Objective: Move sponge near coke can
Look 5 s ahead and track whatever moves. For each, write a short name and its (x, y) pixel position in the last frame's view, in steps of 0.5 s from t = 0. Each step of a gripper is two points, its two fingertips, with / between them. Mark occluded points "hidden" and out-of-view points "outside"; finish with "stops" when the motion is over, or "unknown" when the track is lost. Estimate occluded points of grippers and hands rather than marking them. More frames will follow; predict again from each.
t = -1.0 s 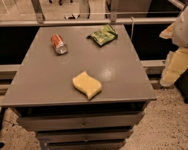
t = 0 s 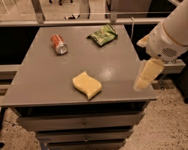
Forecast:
yellow sponge: (87, 85) (87, 85) (87, 85) (87, 85) (87, 85) (87, 85) (87, 84) (90, 79) (100, 66) (97, 64) (92, 57)
robot gripper with yellow fingers: (137, 88)/(138, 44) (115, 92)/(119, 48) (99, 96)/(105, 53) (90, 100)/(98, 57) (85, 103)/(94, 62) (84, 104)/(93, 69) (84, 98)/(91, 74) (88, 88)/(93, 71) (100, 74)/(103, 58) (97, 71)/(100, 56) (91, 65)/(94, 50)

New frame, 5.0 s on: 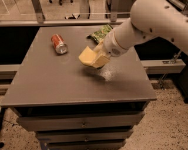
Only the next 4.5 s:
yellow sponge: (92, 57) (89, 52) (85, 49) (80, 48) (78, 49) (76, 49) (76, 50) (78, 51) stops
robot gripper with yellow fingers: (91, 65)/(94, 50) (89, 59)/(91, 45) (85, 55)/(87, 42) (81, 55)/(83, 42) (78, 55)/(80, 43) (77, 55)/(79, 43) (77, 58)/(79, 40) (77, 61)/(81, 36) (81, 63)/(86, 34) (88, 64)/(97, 31)

